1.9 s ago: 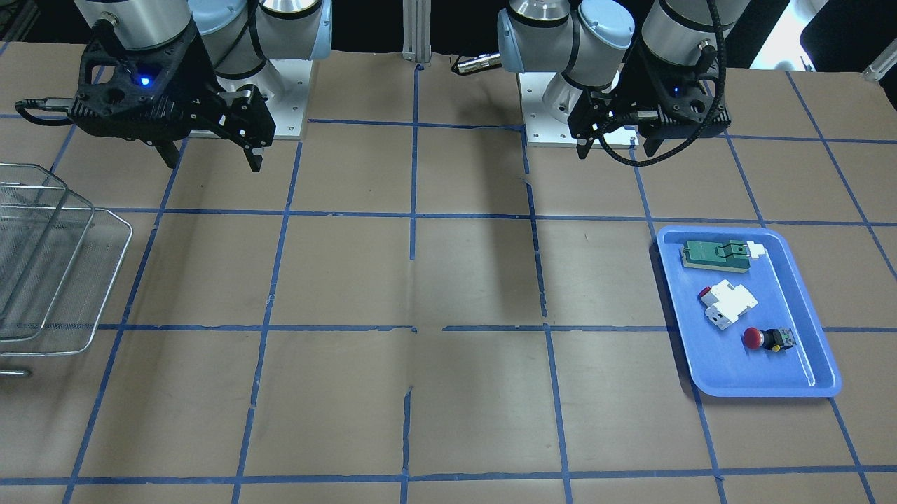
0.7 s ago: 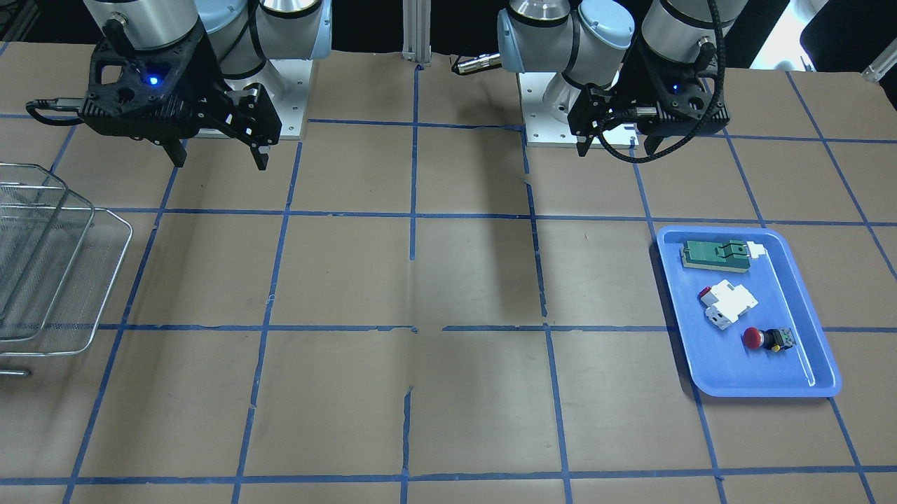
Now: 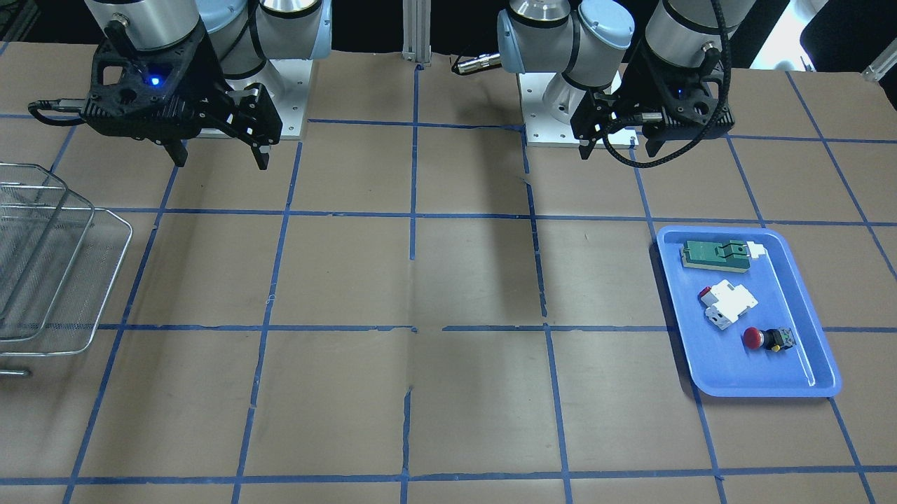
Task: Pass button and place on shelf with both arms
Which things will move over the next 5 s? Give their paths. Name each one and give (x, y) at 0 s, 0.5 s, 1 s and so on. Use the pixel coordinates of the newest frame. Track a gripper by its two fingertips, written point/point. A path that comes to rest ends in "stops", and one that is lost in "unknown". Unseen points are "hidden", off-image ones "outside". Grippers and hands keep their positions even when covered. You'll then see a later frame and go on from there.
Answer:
robot's left gripper: (646, 154)/(585, 156) (670, 163)/(609, 167) (745, 189)/(693, 206) (793, 216)/(776, 255) (792, 247)/(795, 294) (789, 285)/(796, 331) (794, 315)/(802, 362) (789, 323)/(798, 370) (783, 321)/(793, 367) (781, 322)/(789, 364) (782, 333)/(786, 354)
robot's right gripper: (264, 166)/(189, 164) (264, 167)/(189, 164) (264, 167)/(189, 164) (264, 169)/(189, 166) (265, 173)/(190, 170) (265, 172)/(191, 170) (266, 171)/(191, 169) (263, 169)/(188, 166) (260, 155)/(184, 153) (261, 148)/(185, 146) (264, 141)/(189, 140)

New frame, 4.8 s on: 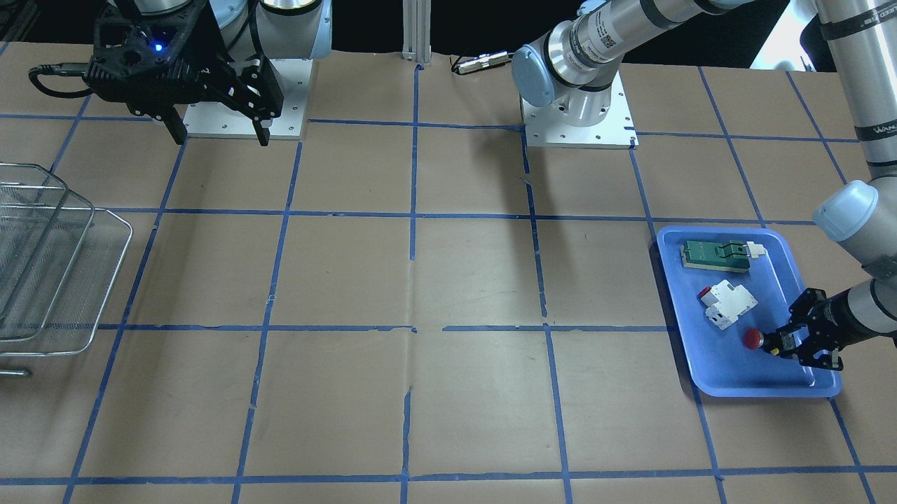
red push button: (768, 340) (781, 335) (710, 312) (631, 286) (542, 262) (442, 239) (358, 221) (337, 218) (322, 214) (319, 210) (317, 207)
robot's left gripper: (780, 330)/(786, 358) (791, 330)/(795, 350) (788, 310)/(793, 332) (695, 281)/(703, 306) (538, 247)/(544, 273) (424, 216)/(425, 241) (374, 217)/(375, 242) (348, 213)/(349, 237) (343, 212)/(344, 236) (342, 206)/(342, 230) (341, 200)/(341, 225)
robot's right gripper: (264, 144)/(188, 143) (265, 140)/(189, 139) (253, 141)/(176, 139) (192, 151)/(113, 155) (132, 173)/(68, 194) (140, 169)/(107, 203) (159, 171)/(138, 209) (247, 184)/(218, 209) (311, 192)/(277, 214) (329, 194)/(296, 215) (330, 195)/(294, 212)

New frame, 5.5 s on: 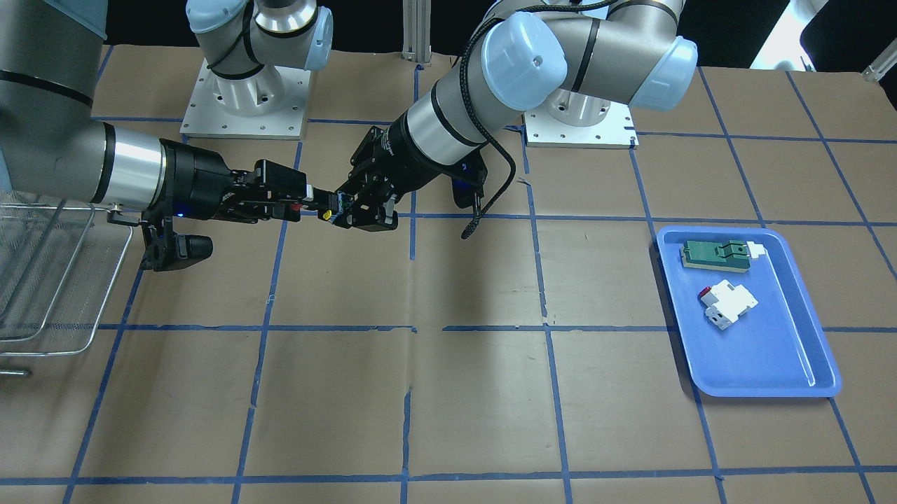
robot's left gripper: (340, 199)/(341, 224) (339, 195)/(339, 220) (342, 190)/(343, 224) (379, 209)/(381, 251) (543, 269)/(533, 301) (647, 220)/(600, 245) (651, 183)/(595, 197) (662, 168)/(601, 177) (658, 164)/(596, 166) (651, 166)/(589, 166) (649, 165)/(587, 164)
robot's right gripper: (329, 200)/(301, 214) (324, 204)/(308, 212) (323, 204)/(307, 212) (299, 209)/(281, 217) (126, 230)/(100, 232) outside outside outside outside outside outside

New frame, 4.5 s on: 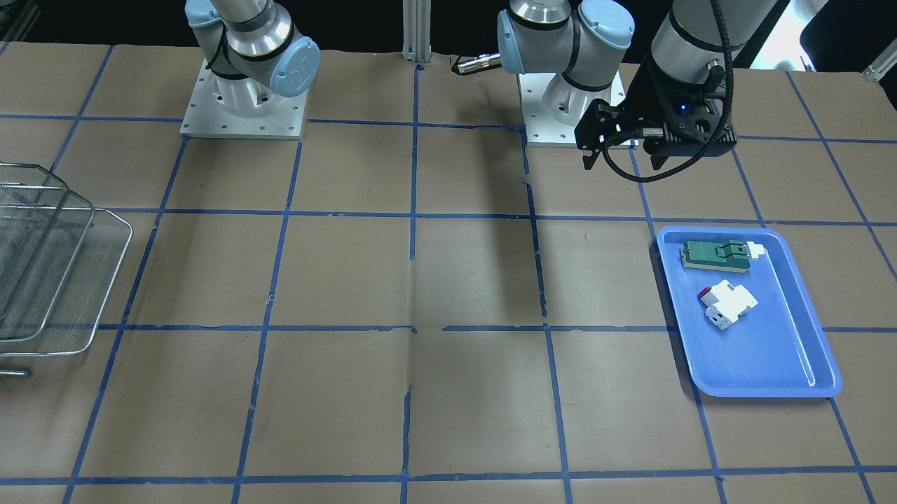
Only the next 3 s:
robot's right gripper: outside outside (141, 185)/(57, 189) (265, 171)/(186, 174) (270, 180)/(191, 182) (250, 188)/(173, 188) (247, 187)/(170, 187)

